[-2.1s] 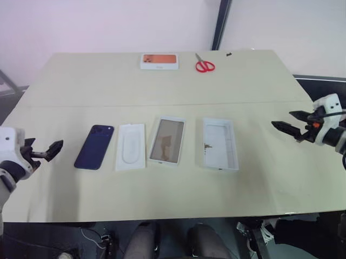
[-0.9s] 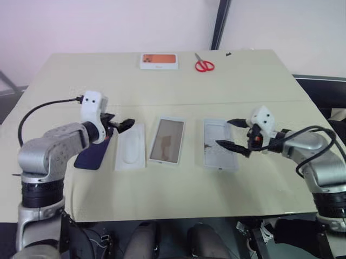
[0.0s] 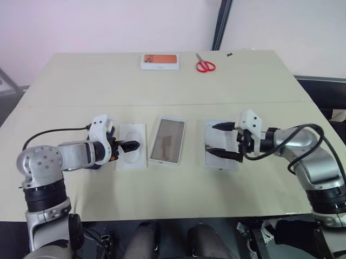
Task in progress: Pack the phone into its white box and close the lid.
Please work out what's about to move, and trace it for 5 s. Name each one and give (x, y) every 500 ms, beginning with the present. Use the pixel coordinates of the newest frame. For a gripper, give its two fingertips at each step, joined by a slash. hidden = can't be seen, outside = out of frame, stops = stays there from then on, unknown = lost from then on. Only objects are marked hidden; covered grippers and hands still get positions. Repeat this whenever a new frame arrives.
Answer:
white insert tray: (131, 147) (140, 139) (148, 117) (166, 135) (170, 139) (167, 140) (167, 140) (169, 141) (172, 143) stops
left gripper: (140, 144)/(124, 143) (133, 138)/(131, 144) (139, 115)/(137, 118) (159, 132)/(157, 133) (165, 129)/(158, 130) (155, 120)/(139, 115) (125, 151)/(108, 135) (125, 161)/(112, 143) (123, 156)/(108, 140) (113, 146)/(93, 134) (111, 153)/(92, 140)
right gripper: (205, 149)/(212, 127) (204, 150)/(211, 127) (203, 149)/(210, 126) (204, 151)/(211, 128) (203, 148)/(209, 127) (192, 134)/(197, 124) (166, 130)/(167, 127) (168, 142)/(169, 139) (170, 152)/(171, 150) (163, 153)/(164, 147) (171, 172)/(170, 155)

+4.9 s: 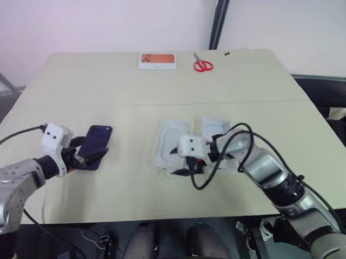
dark blue phone: (94, 147) (94, 147) (94, 147) (94, 147) (94, 147) (90, 149) (112, 146) (115, 143) (114, 142) (117, 137) (134, 115)
white insert tray: (172, 145) (167, 145) (166, 147) stops
left gripper: (109, 149)/(88, 138) (121, 170)/(108, 152) (123, 174)/(111, 155) (123, 173)/(110, 154) (83, 137)/(61, 135) (95, 151)/(76, 152) (115, 148)/(102, 153) (120, 144)/(110, 151) (120, 143)/(110, 150) (118, 140)/(114, 144) (133, 120)/(130, 123)
right gripper: (171, 173)/(170, 153) (171, 170)/(171, 163) (170, 173)/(170, 164) (170, 180)/(169, 162) (142, 139)/(143, 135) (122, 157)/(123, 154) (124, 156)/(124, 153) (126, 156)/(126, 153) (126, 157)/(126, 153) (129, 154)/(129, 150) (144, 136)/(145, 133)

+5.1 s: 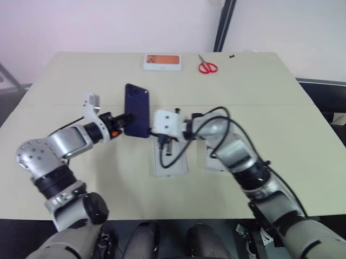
dark blue phone: (137, 111) (152, 125) (160, 139) (167, 150) (167, 150) (170, 150) (174, 150) (183, 152) (193, 154) (203, 156) (203, 156)
white box base with brown interior: (167, 151) (167, 151) (167, 151) (167, 151) (167, 151) (171, 151) (175, 151) (184, 153) (194, 155) (203, 158) (203, 158)
white box lid with blue phone picture: (220, 144) (220, 144) (220, 144) (220, 144) (220, 144) (220, 144) (220, 144) (224, 144) (230, 143) (235, 143) (235, 143)
left gripper: (136, 115)/(133, 119) (148, 127)/(143, 131) (155, 138)/(147, 142) (155, 144)/(144, 146) (121, 131)/(115, 128) (139, 141)/(136, 139) (158, 152)/(157, 149) (168, 153)/(167, 151) (178, 156)/(176, 154) (187, 158)/(185, 156) (172, 149)/(171, 147)
right gripper: (148, 133)/(149, 130) (167, 132)/(168, 130) (177, 132)/(178, 130) (185, 131)/(186, 129) (187, 131)/(188, 128) (189, 142)/(189, 139) (191, 153)/(191, 151) (200, 156)/(200, 154) (210, 159)/(209, 156) (220, 162)/(219, 159) (221, 160)/(224, 152)

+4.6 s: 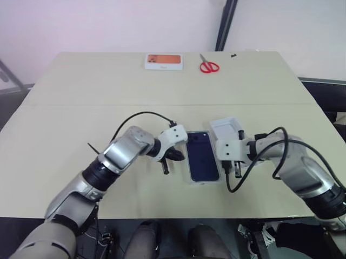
white box lid with blue phone picture: (235, 143) (235, 143) (235, 143) (230, 130) (200, 117) (169, 137) (180, 152) (192, 154) (198, 156) (199, 156) (202, 156)
left gripper: (185, 159)/(183, 156) (169, 146)/(167, 144) (162, 148)/(161, 146) (162, 155)/(161, 154) (151, 141)/(149, 140) (147, 133)/(146, 132) (165, 141)/(164, 139) (179, 141)/(177, 140) (174, 144)/(173, 142) (174, 157)/(173, 155) (182, 154)/(181, 152)
right gripper: (220, 161)/(219, 158) (222, 160)/(226, 150) (222, 159)/(228, 148) (220, 144)/(225, 140) (197, 129)/(201, 129) (167, 147)/(171, 150) (178, 152)/(182, 152) (203, 137)/(205, 131) (219, 138)/(223, 133) (216, 145)/(218, 142) (218, 147)/(219, 145)

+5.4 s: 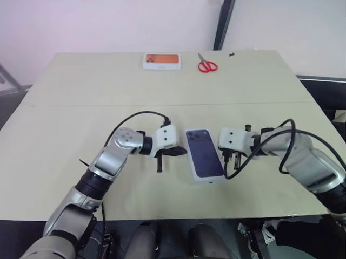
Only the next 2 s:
left gripper: (188, 152)/(187, 151) (187, 141)/(186, 140) (187, 132)/(186, 131) (182, 136)/(180, 134) (155, 111)/(154, 110)
right gripper: (218, 149)/(219, 147) (222, 151)/(223, 149) (223, 156)/(224, 154) (217, 166)/(218, 163) (221, 131)/(222, 129)

